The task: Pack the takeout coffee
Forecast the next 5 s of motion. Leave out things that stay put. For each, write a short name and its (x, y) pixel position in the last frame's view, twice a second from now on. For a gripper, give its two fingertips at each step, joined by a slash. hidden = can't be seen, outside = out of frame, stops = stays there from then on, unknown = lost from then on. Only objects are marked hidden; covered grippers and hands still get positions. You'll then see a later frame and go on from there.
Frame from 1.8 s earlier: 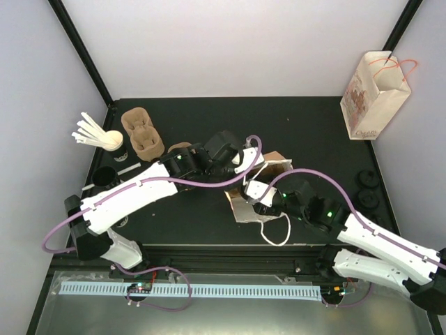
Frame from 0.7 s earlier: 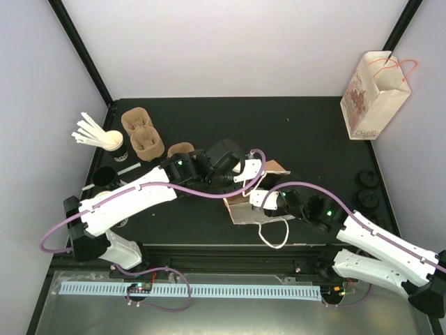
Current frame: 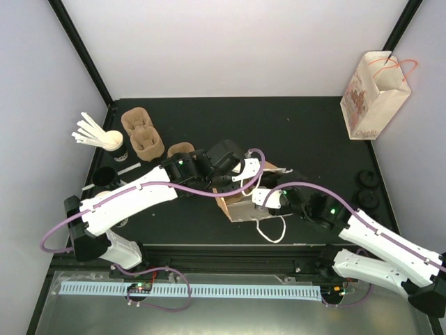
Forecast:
brown paper bag: (252, 191) (251, 192) (251, 193) (251, 189) (251, 188) (252, 188) (252, 188) (254, 188) (256, 189) (257, 184) (257, 178)
left gripper: (236, 191)/(241, 188) (235, 192)/(240, 189) (233, 193)/(238, 190) (232, 192)/(239, 188) (235, 185)/(245, 178) (240, 166)/(254, 152) (240, 163)/(252, 157) (249, 163)/(257, 158) (256, 163)/(263, 159) (254, 160)/(259, 156) (249, 156)/(254, 153)
right gripper: (247, 200)/(254, 181) (246, 200)/(252, 181) (244, 199)/(250, 181) (244, 193)/(251, 175) (243, 191)/(250, 174) (243, 190)/(250, 173) (243, 189)/(251, 172) (244, 188)/(252, 171) (245, 188)/(253, 171) stops

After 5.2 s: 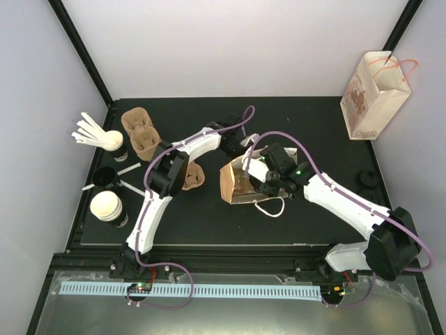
brown paper bag: (257, 177) (261, 180) (263, 181) (263, 179) (263, 178) (263, 177) (262, 173) (263, 160) (268, 146) (270, 142) (270, 141)
empty pulp cup carrier: (186, 166) (186, 166) (186, 166) (186, 166) (186, 166) (186, 166) (186, 165) (187, 159) (187, 147) (187, 143) (187, 143)
loaded pulp cup carrier: (254, 183) (257, 187) (259, 191) (259, 193) (259, 193) (259, 193) (258, 188) (259, 175) hidden hidden hidden
lidded black coffee cup: hidden hidden hidden hidden (270, 182) (269, 181) (268, 176) (267, 160) hidden hidden hidden
left gripper: (247, 156)/(252, 154) (246, 154)/(250, 151) (244, 152)/(249, 149) (239, 142)/(244, 137) (224, 136)/(228, 129) (197, 166)/(202, 159) (185, 186)/(192, 181) (191, 188)/(196, 183) (194, 166)/(200, 161) (189, 149)/(196, 142) (148, 163)/(156, 155)
right gripper: (249, 187)/(256, 172) (255, 190)/(262, 175) (259, 189)/(260, 174) (264, 175)/(257, 158) (274, 158)/(269, 136) (284, 157)/(281, 137) (281, 146)/(279, 134) (274, 127)/(273, 119) (282, 116)/(281, 108) (282, 116)/(280, 97) (255, 131)/(249, 111)

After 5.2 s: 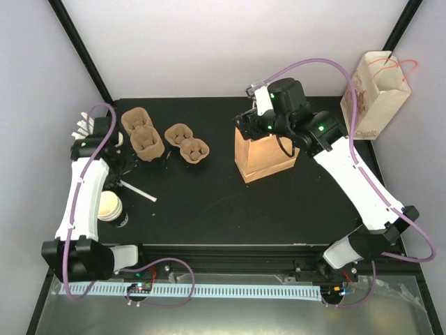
stack of paper cups: (109, 209) (109, 209) (109, 209) (109, 208) (109, 208) (105, 204) (107, 207) (105, 218) (103, 204) (112, 209) (112, 209)
black paper cup with white rim: (114, 213) (114, 213) (114, 213) (114, 212) (113, 211) (110, 206) (111, 210) (109, 222) (107, 207) (116, 213) (116, 213)
left gripper: (128, 173)/(137, 165) (115, 204)/(128, 193) (113, 208)/(123, 198) (110, 204)/(120, 197) (107, 200)/(113, 196) (103, 197)/(109, 193) (102, 198)/(108, 195) (102, 207)/(107, 204) (102, 198)/(108, 194) (105, 199)/(111, 195) (102, 202)/(108, 199)
right gripper: (242, 138)/(233, 119) (236, 147)/(227, 130) (234, 150)/(225, 135) (228, 154)/(219, 140) (224, 155)/(215, 141) (224, 155)/(215, 141) stops

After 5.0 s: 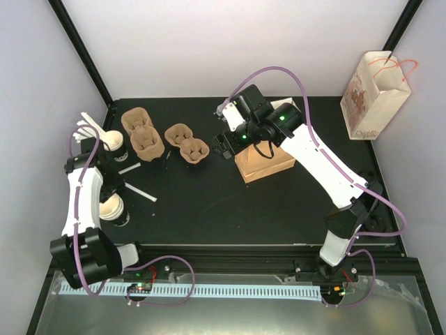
stack of paper cups: (111, 209) (111, 205) (131, 199) (169, 189) (193, 183) (194, 184) (189, 185) (172, 186) (129, 206) (118, 205) (121, 204)
black paper cup with white rim: (116, 213) (117, 208) (138, 201) (177, 191) (202, 185) (203, 185) (214, 190) (240, 200) (232, 185) (225, 182) (218, 183)
left gripper: (102, 202)/(108, 199) (102, 201)/(107, 198) (119, 195)/(123, 191) (158, 180)/(162, 176) (184, 171)/(186, 166) (184, 172)/(187, 168) (180, 174)/(183, 170) (165, 175)/(168, 172) (120, 204)/(125, 201) (114, 205)/(120, 202) (132, 196)/(140, 190)
right gripper: (222, 158)/(213, 144) (217, 157)/(208, 144) (208, 166)/(202, 151) (200, 187)/(202, 166) (196, 200)/(202, 176) (199, 200)/(205, 176) (216, 206)/(221, 181) (241, 215)/(246, 189) (231, 199)/(240, 175) (225, 198)/(234, 173) (220, 198)/(228, 174)

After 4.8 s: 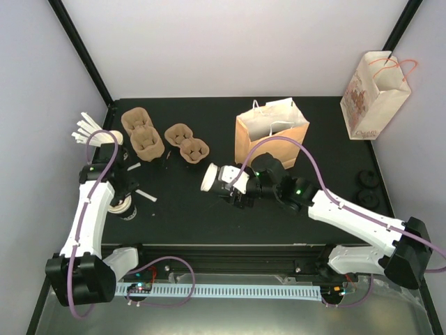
black paper cup with white rim: (220, 184) (214, 181) (212, 179) (212, 178) (211, 180) (212, 187) stops
left gripper: (115, 205)/(123, 200) (167, 177)/(175, 169) (191, 168)/(197, 159) (198, 168)/(202, 162) (196, 173)/(198, 169) (197, 181)/(199, 178) (202, 187)/(205, 182) (204, 185)/(209, 175) (201, 181)/(208, 164) stops
right gripper: (222, 198)/(230, 174) (216, 197)/(225, 173) (214, 196)/(223, 171) (214, 195)/(223, 170) (222, 198)/(231, 174) (254, 191)/(254, 172) (288, 179)/(289, 162) (310, 169)/(318, 152) (330, 163)/(339, 149) (354, 166)/(363, 154) (364, 164)/(371, 153)

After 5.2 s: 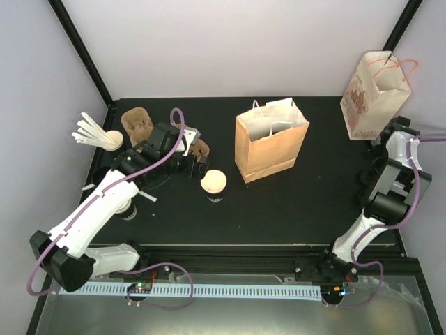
black cup lid: (367, 179) (367, 179) (367, 179) (367, 178) (361, 167) (342, 129) (311, 101) (228, 134) (215, 169) (213, 179) (208, 184)
left gripper: (202, 179)/(210, 162) (202, 176)/(210, 160) (202, 174)/(210, 159) (202, 174)/(210, 159) (202, 174)/(211, 159) (203, 176)/(211, 161) (200, 177)/(208, 161) (184, 170)/(189, 157) (186, 170)/(191, 159) (193, 172)/(197, 163) (190, 177)/(196, 167)
right gripper: (364, 160)/(371, 149) (359, 163)/(367, 152) (356, 165)/(364, 155) (355, 166)/(363, 158) (348, 160)/(355, 153) (328, 139)/(335, 125) (299, 125)/(304, 107) (230, 153)/(225, 140) (215, 182)/(210, 172) (212, 189)/(206, 179) (208, 193)/(202, 184)

